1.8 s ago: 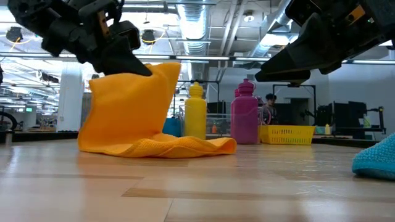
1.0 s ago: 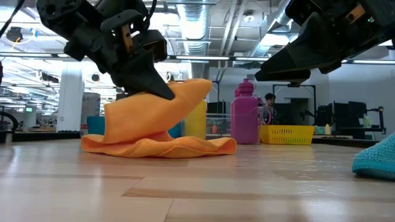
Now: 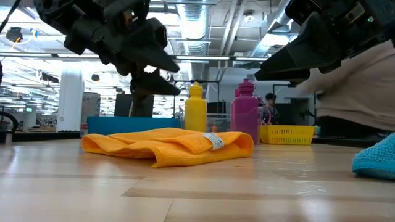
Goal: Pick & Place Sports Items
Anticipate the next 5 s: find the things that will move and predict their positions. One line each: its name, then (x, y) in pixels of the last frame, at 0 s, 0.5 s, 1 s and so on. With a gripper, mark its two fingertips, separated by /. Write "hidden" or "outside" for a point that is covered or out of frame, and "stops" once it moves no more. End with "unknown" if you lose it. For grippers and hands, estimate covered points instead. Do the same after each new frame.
orange cloth: (170, 147) (170, 147) (172, 147) (197, 151) (196, 141) (161, 93) (149, 67) (152, 101) (138, 122) hidden hidden
robot's left gripper: (178, 94)/(177, 72) (131, 128)/(135, 117) (126, 154)/(133, 143) (141, 161)/(145, 147) (142, 139)/(142, 138) (144, 52)/(144, 52) (147, 36)/(147, 36) (156, 81)/(156, 81) (139, 111)/(139, 111) (114, 127)/(118, 126) (113, 126)/(121, 124)
robot's right gripper: (262, 69)/(257, 77) (262, 69)/(257, 77) (257, 62)/(253, 70) (257, 62)/(253, 70) (257, 62)/(253, 70) (257, 61)/(253, 69) (256, 59)/(251, 67) (255, 57)/(251, 65) stops

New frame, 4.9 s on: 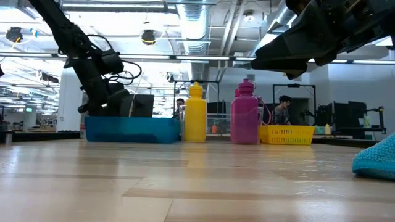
turquoise cloth: (381, 159) (381, 159) (381, 159) (381, 159) (381, 159) (382, 159) (382, 158) (383, 158) (376, 157) (308, 152) (216, 144)
robot's left gripper: (112, 128)/(120, 126) (113, 101)/(121, 101) (150, 79)/(155, 68) (191, 29)/(182, 11) (207, 100)/(204, 92) (247, 98)/(247, 91) (326, 128)/(336, 117) (364, 166)/(390, 164) (345, 194)/(346, 195) (206, 169)/(206, 169) (107, 129)/(107, 128)
robot's right gripper: (257, 56)/(252, 65) (257, 56)/(252, 65) (257, 57)/(252, 65) (256, 57)/(251, 65) (238, 73)/(241, 78) (253, 62)/(254, 68) (262, 61)/(263, 67) (263, 59)/(266, 66) (264, 67)/(267, 74) (264, 86)/(267, 92) (260, 76)/(263, 84)

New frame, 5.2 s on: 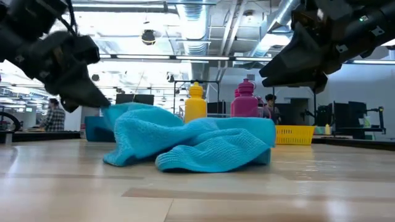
turquoise cloth: (190, 140) (191, 143) (191, 143) (191, 143) (191, 143) (191, 143) (192, 143) (193, 141) (205, 133) (242, 126) (254, 121)
robot's left gripper: (110, 106)/(110, 103) (108, 112)/(107, 104) (115, 107)/(114, 98) (115, 107)/(114, 98) (115, 107)/(114, 98) (115, 107)/(114, 98) (116, 107)/(115, 98) (116, 107)/(116, 98) (119, 104)/(119, 97) (110, 84)/(103, 71) (137, 82)/(132, 69)
robot's right gripper: (260, 75)/(263, 84) (289, 64)/(282, 79) (289, 134)/(284, 133) (274, 137)/(272, 135) (270, 132)/(271, 131) (264, 132)/(267, 133) (265, 132)/(265, 135) (250, 108)/(250, 111) (252, 74)/(252, 74) (282, 46)/(282, 46) (253, 38)/(253, 38)

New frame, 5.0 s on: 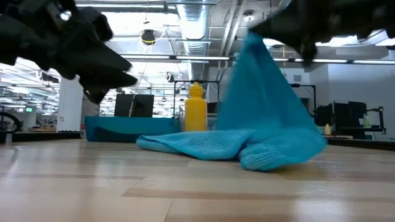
turquoise cloth: (254, 121) (263, 123) (268, 125) (269, 125) (270, 125) (272, 125) (272, 125) (272, 126) (261, 122) (234, 113) (196, 99)
robot's left gripper: (137, 82)/(132, 69) (172, 95)/(169, 83) (211, 129)/(206, 142) (208, 138)/(205, 152) (203, 161)/(200, 173) (221, 148)/(222, 157) (225, 145)/(225, 153) (230, 131)/(231, 141) (232, 138)/(233, 146) (224, 125)/(224, 125) (187, 20)/(187, 19)
robot's right gripper: (253, 38)/(253, 38) (268, 47)/(268, 47) (264, 50)/(264, 50) (264, 51)/(264, 51) (264, 51)/(264, 51) (263, 51)/(263, 51) stops

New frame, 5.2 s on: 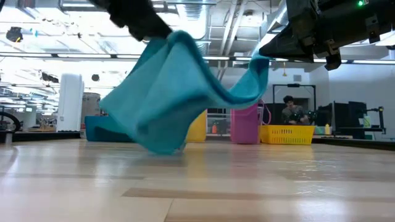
turquoise cloth: (178, 91) (190, 112) (200, 115) (210, 120) (216, 123) (217, 124) (222, 126) (227, 127) stops
robot's left gripper: (175, 38)/(175, 38) (184, 48)/(184, 47) (179, 57)/(179, 56) (167, 61)/(168, 60) (158, 46)/(160, 43) (145, 119)/(141, 126) (160, 133)/(154, 139) (161, 129)/(158, 139) (165, 117)/(169, 128) (157, 124)/(163, 131) (158, 132)/(158, 133)
robot's right gripper: (261, 54)/(261, 54) (261, 54)/(261, 54) (260, 54)/(260, 54) (260, 55)/(260, 55) (260, 56)/(260, 56) (256, 58)/(256, 58) (253, 60)/(253, 60) stops

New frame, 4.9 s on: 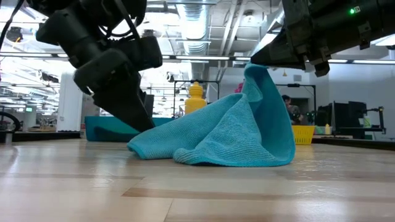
robot's left gripper: (156, 135)/(155, 135) (154, 128)/(161, 140) (151, 110)/(159, 118) (150, 129)/(151, 132) (156, 134)/(163, 144) (158, 126)/(166, 133) (161, 133)/(162, 141) (166, 130)/(167, 135) (166, 133)/(166, 133) (163, 137)/(163, 137) (163, 136)/(163, 139)

